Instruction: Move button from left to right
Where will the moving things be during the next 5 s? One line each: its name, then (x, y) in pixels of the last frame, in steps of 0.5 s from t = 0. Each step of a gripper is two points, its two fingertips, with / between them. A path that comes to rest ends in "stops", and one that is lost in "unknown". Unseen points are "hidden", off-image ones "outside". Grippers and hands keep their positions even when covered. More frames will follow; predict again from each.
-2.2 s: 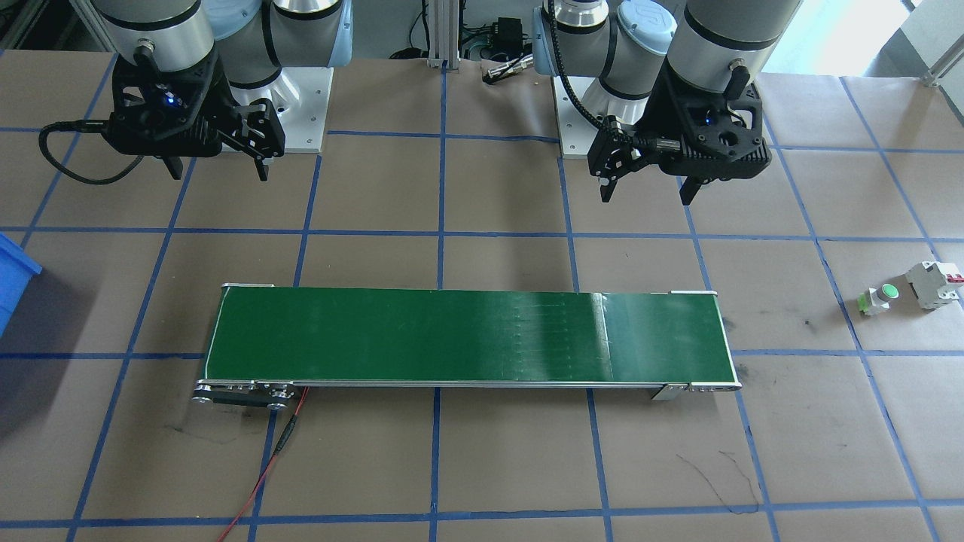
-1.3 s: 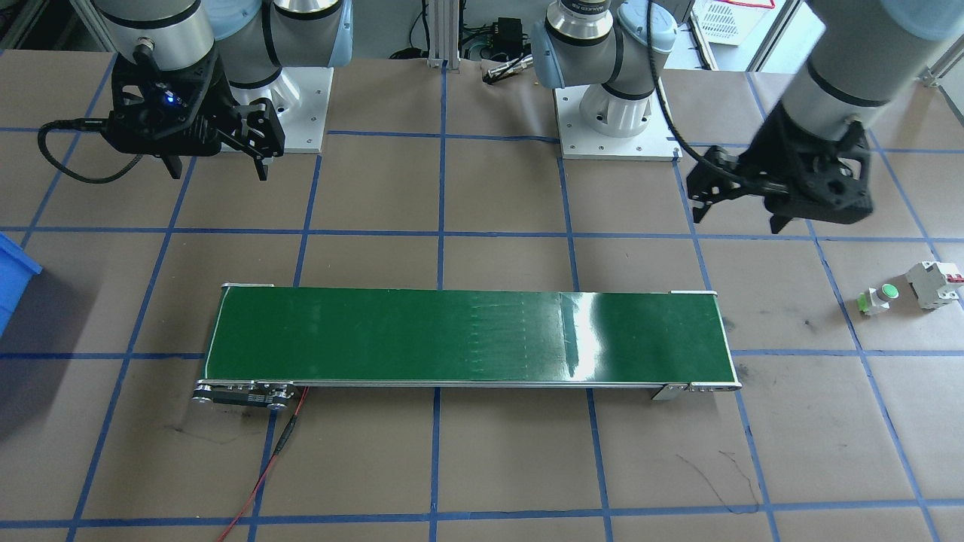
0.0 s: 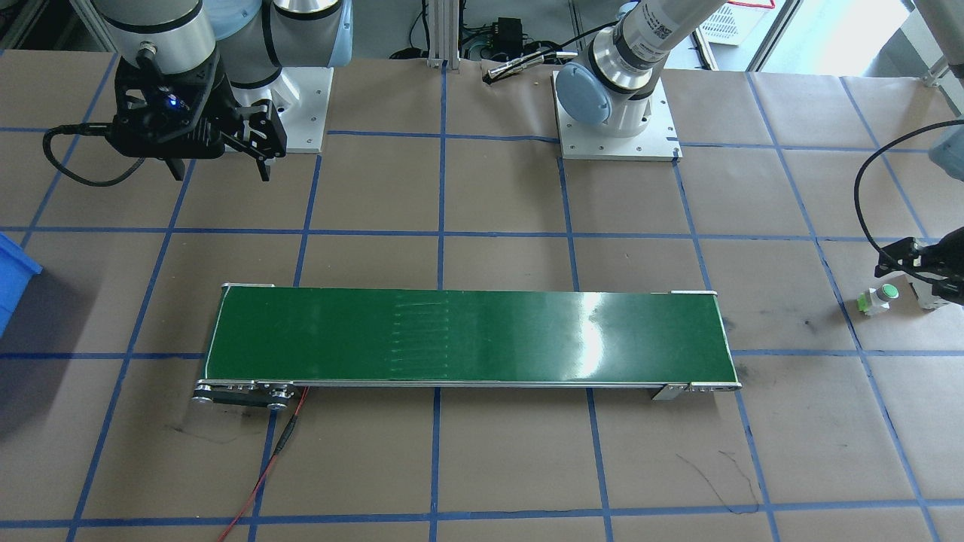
green push button: (877, 300) (875, 300) (873, 300) (875, 295) (886, 280) (854, 285) (795, 303) (735, 320) (722, 331) (708, 341) (688, 349)
right gripper: (880, 275)/(922, 289) (872, 284)/(910, 295) (865, 293)/(897, 300) (863, 294)/(892, 300) (874, 278)/(901, 286) (843, 282)/(870, 290) (784, 300)/(811, 306) (726, 317)/(751, 322) (710, 326)/(737, 331) (697, 333)/(728, 339) (681, 323)/(720, 329)

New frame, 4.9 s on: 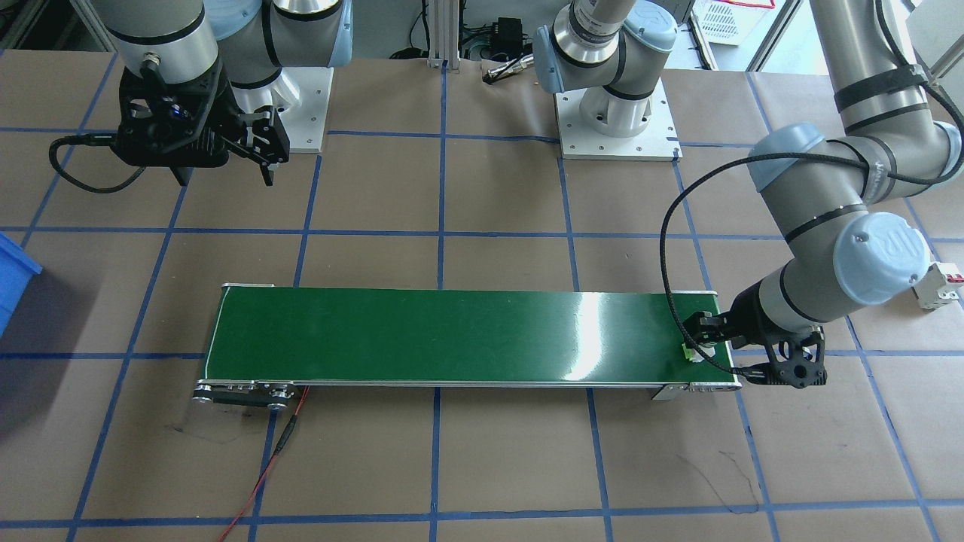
green push button: (696, 349) (660, 347) (627, 345) (603, 344) (573, 343) (530, 343) (493, 342) (460, 342) (427, 342) (390, 342) (352, 342)
left gripper: (184, 187)/(270, 187) (178, 188)/(265, 188) (176, 193)/(263, 193) (181, 210)/(268, 210) (188, 239)/(275, 240) (202, 294)/(286, 295) (219, 313)/(296, 316) (242, 312)/(312, 318) (268, 314)/(331, 322) (301, 321)/(355, 330) (333, 328)/(379, 339)
right gripper: (687, 339)/(720, 345) (658, 265)/(718, 270) (637, 208)/(717, 213) (636, 192)/(715, 198) (636, 182)/(715, 188) (638, 182)/(717, 188) (638, 183)/(717, 189) (638, 181)/(717, 187) (640, 177)/(719, 183) stops

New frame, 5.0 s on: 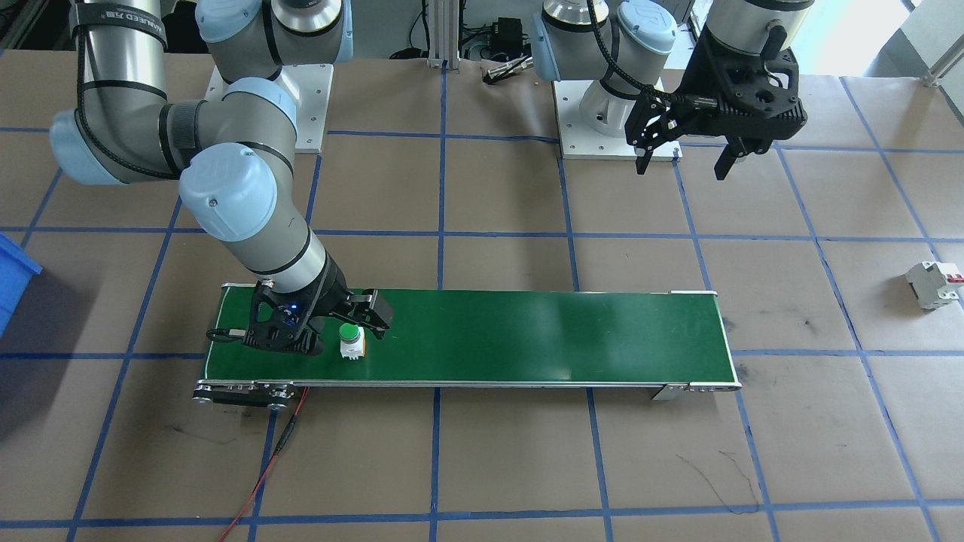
green push button: (351, 342) (328, 342) (304, 342) (268, 352) hidden hidden hidden hidden hidden hidden hidden
left gripper: (334, 328)/(380, 339) (314, 333)/(357, 343) (293, 338)/(334, 346) (255, 346)/(292, 346) outside outside outside outside outside outside outside
right gripper: (640, 173)/(720, 179) (638, 170)/(717, 177) (636, 167)/(714, 174) (642, 165)/(719, 170) (652, 183)/(731, 185) (659, 198)/(740, 198) (648, 193)/(728, 196) (641, 189)/(721, 194) (640, 188)/(720, 193) (628, 186)/(707, 192) (614, 184)/(693, 192)

